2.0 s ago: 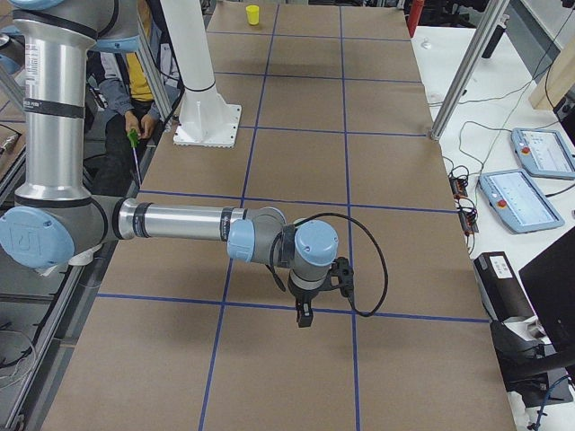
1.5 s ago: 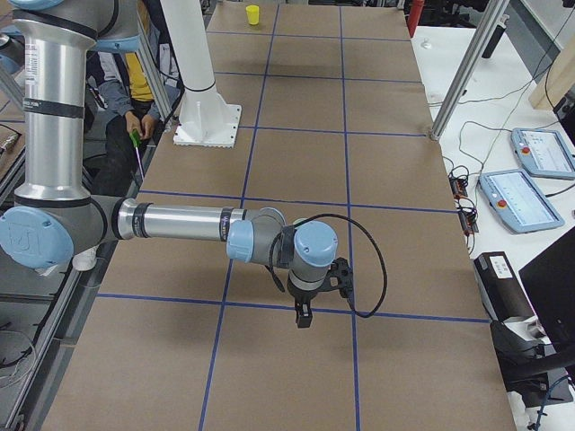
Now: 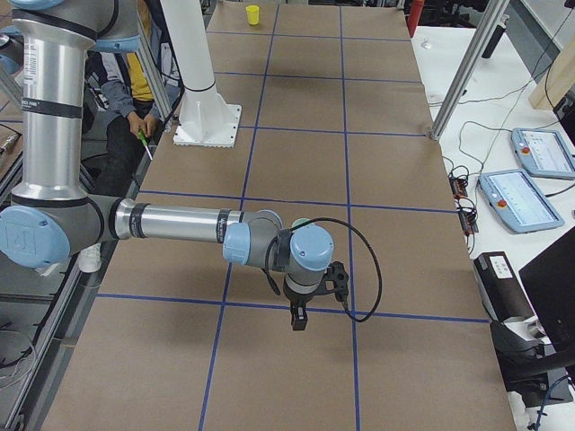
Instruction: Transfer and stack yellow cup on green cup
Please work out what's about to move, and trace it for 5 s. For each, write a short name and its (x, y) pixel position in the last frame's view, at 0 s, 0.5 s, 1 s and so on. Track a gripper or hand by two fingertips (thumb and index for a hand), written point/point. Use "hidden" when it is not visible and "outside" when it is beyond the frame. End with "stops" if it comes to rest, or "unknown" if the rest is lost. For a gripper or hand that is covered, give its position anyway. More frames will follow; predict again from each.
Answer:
robot's left gripper: outside outside outside/(329, 3) outside/(302, 5) (269, 10)/(280, 12) (262, 15)/(271, 14) (257, 15)/(266, 13) (257, 17)/(266, 15) (254, 16)/(263, 13) (252, 18)/(260, 14) (251, 19)/(258, 15)
robot's right gripper: (293, 290)/(296, 323) (292, 290)/(295, 323) (293, 290)/(296, 322) (291, 291)/(294, 324) (291, 290)/(294, 323) (294, 288)/(297, 321) (298, 287)/(303, 319) (300, 287)/(306, 320) (301, 286)/(307, 318) stops

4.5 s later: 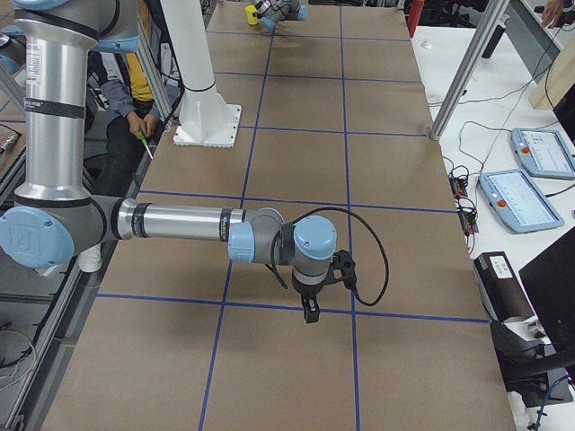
yellow cup: (253, 14) (253, 14) (253, 14) (253, 14) (253, 13) (252, 12) (252, 8) (254, 0) hidden hidden hidden
bystander's hand: (542, 18)/(544, 28) (541, 18)/(543, 28) (540, 18)/(542, 28) (540, 19)/(542, 29) (542, 16)/(544, 25) (544, 13)/(546, 22) (546, 9)/(548, 17) (550, 5)/(552, 12) outside outside outside
robot's left gripper: (252, 18)/(260, 14) (251, 19)/(257, 15) (250, 20)/(256, 15) (248, 20)/(254, 15) (247, 19)/(253, 15) (247, 18)/(251, 15) (246, 11)/(251, 10) outside outside outside outside
robot's right gripper: (302, 284)/(308, 316) (302, 283)/(308, 315) (302, 283)/(309, 314) (301, 282)/(309, 313) (301, 283)/(308, 313) (301, 283)/(308, 314) (300, 283)/(307, 314) (300, 282)/(308, 313) (303, 280)/(311, 311) (307, 277)/(316, 308) (310, 276)/(321, 306)

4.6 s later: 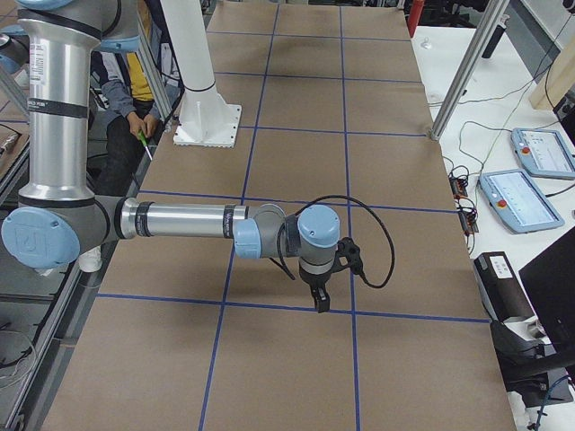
yellow cup: hidden hidden hidden hidden hidden (332, 48) (329, 50) (324, 54) (319, 58) stops
robot's left gripper: outside outside outside outside outside (358, 34)/(346, 38) (330, 55)/(314, 57) (327, 57)/(312, 59) stops
robot's right gripper: (309, 277)/(319, 307) (310, 276)/(321, 306) (312, 275)/(323, 304) (323, 268)/(337, 296) (324, 262)/(339, 290) (337, 237)/(353, 264) (369, 153)/(381, 181) (358, 79)/(362, 105) (337, 50)/(338, 73) (324, 44)/(325, 66) (320, 52)/(321, 71)

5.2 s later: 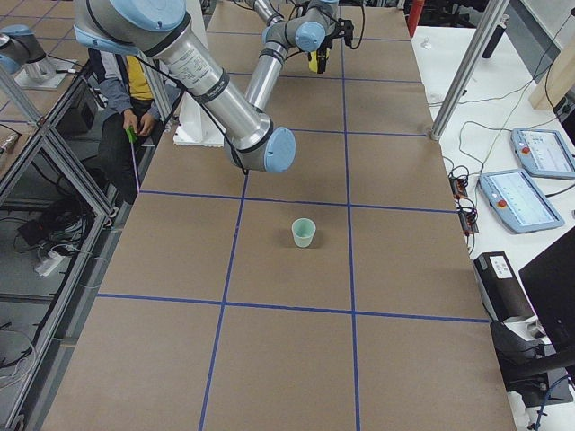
yellow cup: (318, 59) (318, 59) (318, 58) (330, 63) (344, 70) (353, 96) (363, 124) (368, 150) (354, 168) (341, 186) (326, 200)
robot's left gripper: (326, 59)/(311, 61) (326, 60)/(311, 61) (328, 58)/(307, 60) (328, 60)/(307, 62) (329, 62)/(309, 65) (335, 67)/(318, 70) (350, 48)/(341, 56) (353, 16)/(347, 28) outside outside outside
robot's right gripper: (318, 56)/(320, 74) (316, 63)/(317, 75) (317, 67)/(317, 68) (321, 70)/(321, 71) (341, 80)/(342, 81) (363, 105)/(363, 106) (373, 136)/(373, 137) (370, 162)/(370, 163) (360, 179)/(361, 180) (345, 196)/(345, 197) (322, 219)/(322, 220)

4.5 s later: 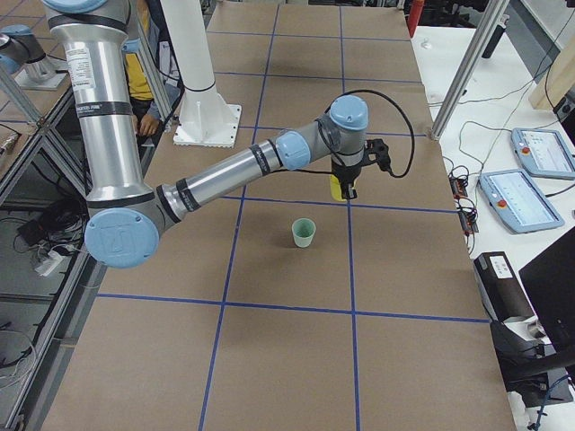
yellow cup: (341, 187) (326, 200) (312, 214) (301, 224) stops
robot's right gripper: (345, 197)/(345, 198) (321, 219)/(322, 220) (307, 222)/(307, 223) (303, 228)/(303, 230) (309, 229)/(309, 230) (309, 227)/(310, 233) (315, 212)/(318, 232) (337, 214)/(342, 240) (322, 252)/(327, 283) (303, 284)/(303, 316) (311, 285)/(313, 317)

